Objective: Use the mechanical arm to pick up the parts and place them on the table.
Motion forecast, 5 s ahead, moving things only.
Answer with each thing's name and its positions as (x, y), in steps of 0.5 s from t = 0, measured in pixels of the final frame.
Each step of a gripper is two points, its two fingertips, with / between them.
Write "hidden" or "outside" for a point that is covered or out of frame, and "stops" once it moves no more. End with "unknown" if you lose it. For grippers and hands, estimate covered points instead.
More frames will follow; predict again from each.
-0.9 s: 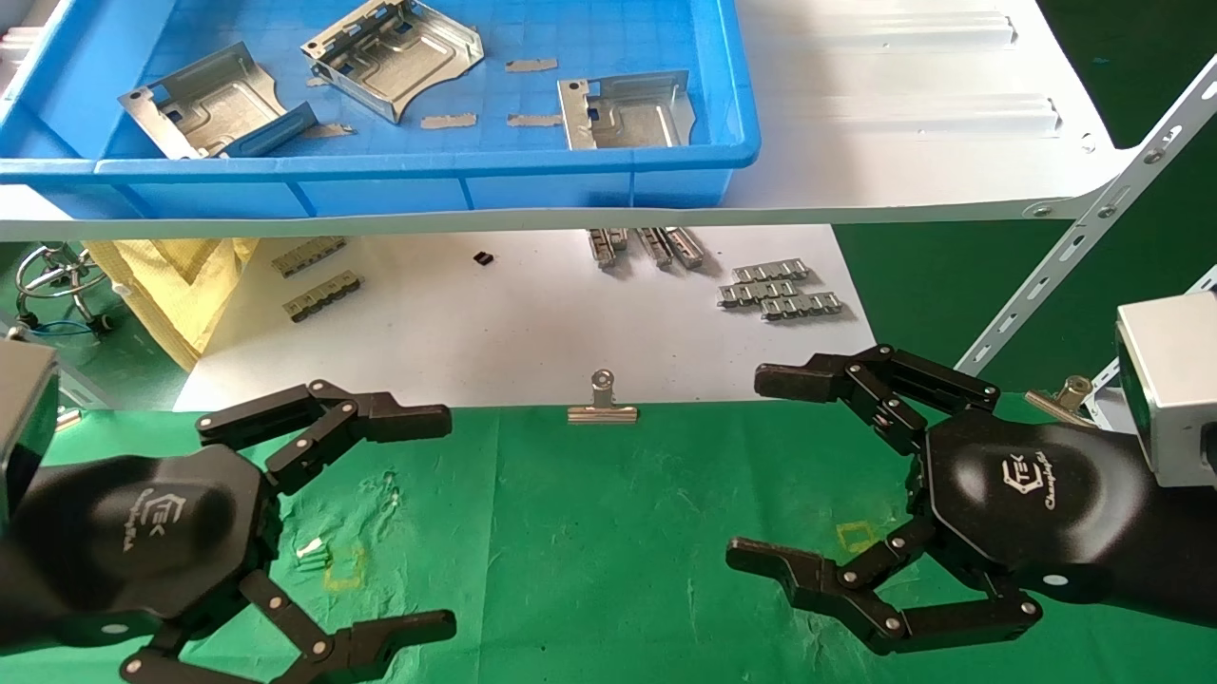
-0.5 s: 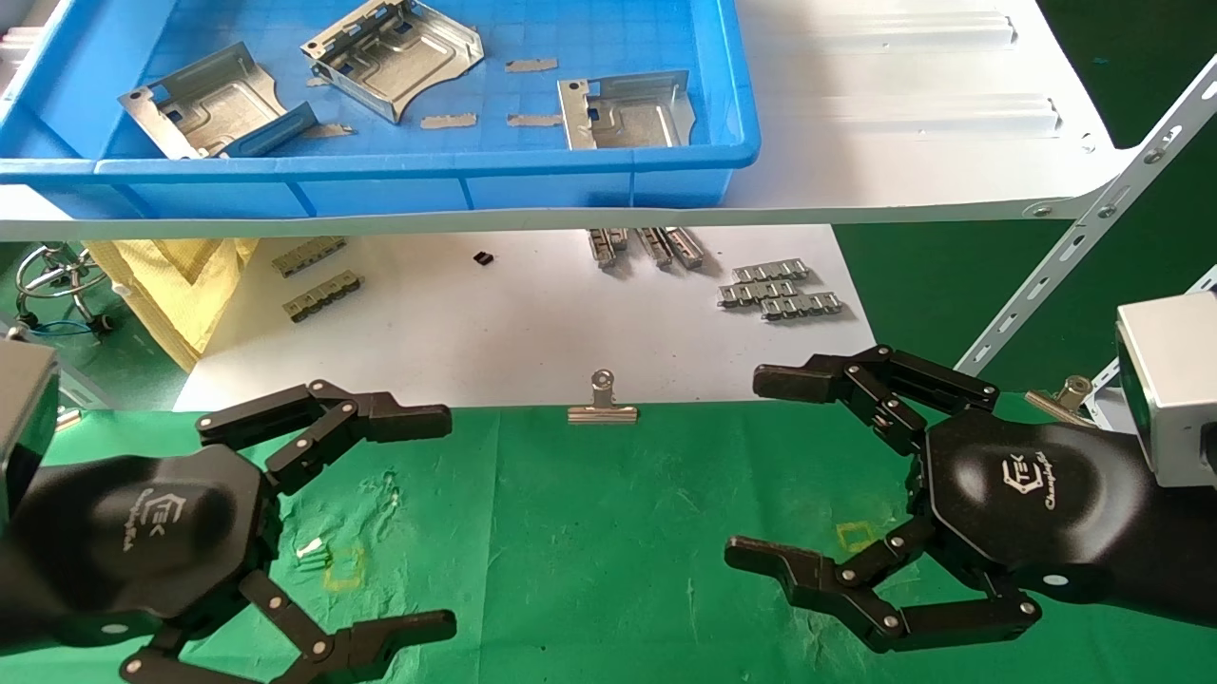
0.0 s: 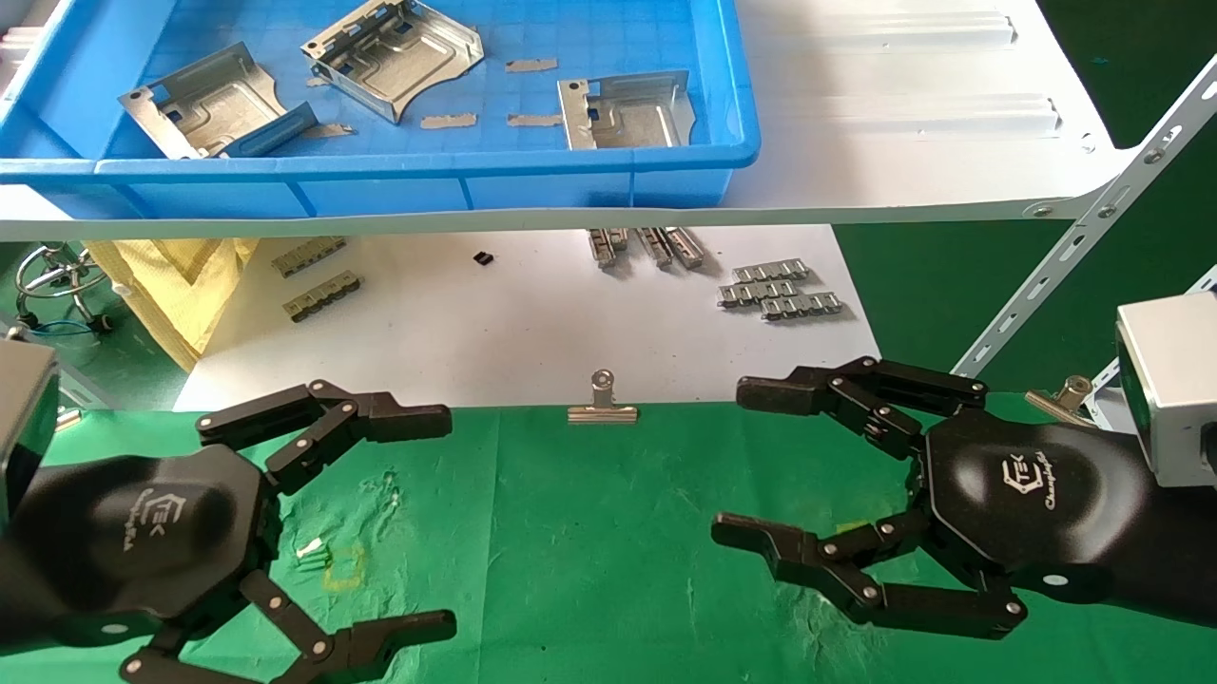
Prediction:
stamped metal bracket: (394, 53) (394, 53) (394, 53) (394, 53) (394, 53) (394, 53) (394, 53) (401, 40) (468, 36) (423, 238) (383, 399)
robot's left gripper: (408, 638)/(415, 468) (409, 637)/(416, 467) (446, 436)/(430, 304) (466, 69)/outside (412, 36)/outside (392, 45)/(329, 2) (375, 53)/(337, 29) (365, 13)/(351, 3) (414, 15)/(406, 3) (382, 148)/(378, 131) (355, 448)/(356, 434)
robot's right gripper: (672, 534)/(691, 398) (660, 494)/(671, 425) (659, 467)/(662, 448) (659, 461)/(661, 453) (659, 461)/(661, 453) (659, 464)/(661, 451) (659, 486)/(668, 431) (669, 527)/(687, 402) (679, 549)/(701, 389) stops

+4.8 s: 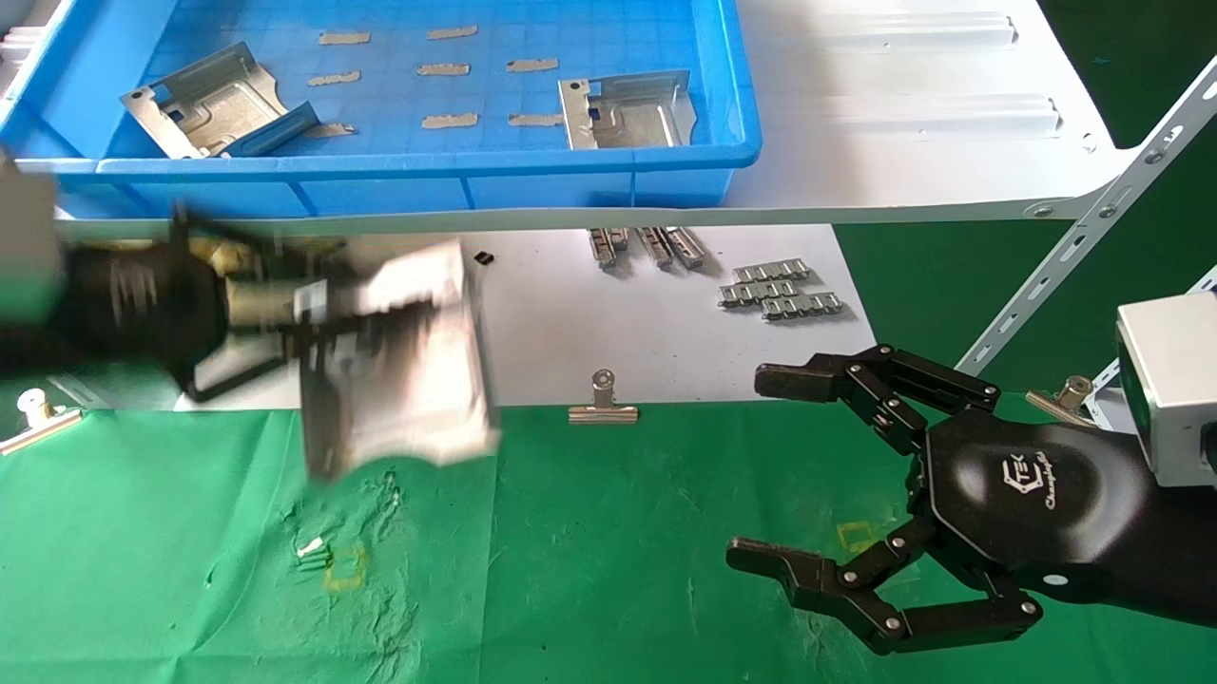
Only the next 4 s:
stamped metal bracket: (396, 359) (363, 460) (331, 560) stops
robot's left gripper: (373, 348)/(372, 332) (329, 510)/(332, 496) (331, 529)/(334, 515) (346, 507)/(346, 477) (348, 512)/(340, 450) (359, 514)/(348, 431) (384, 504)/(371, 411) (401, 515)/(390, 407) (408, 576)/(406, 435)

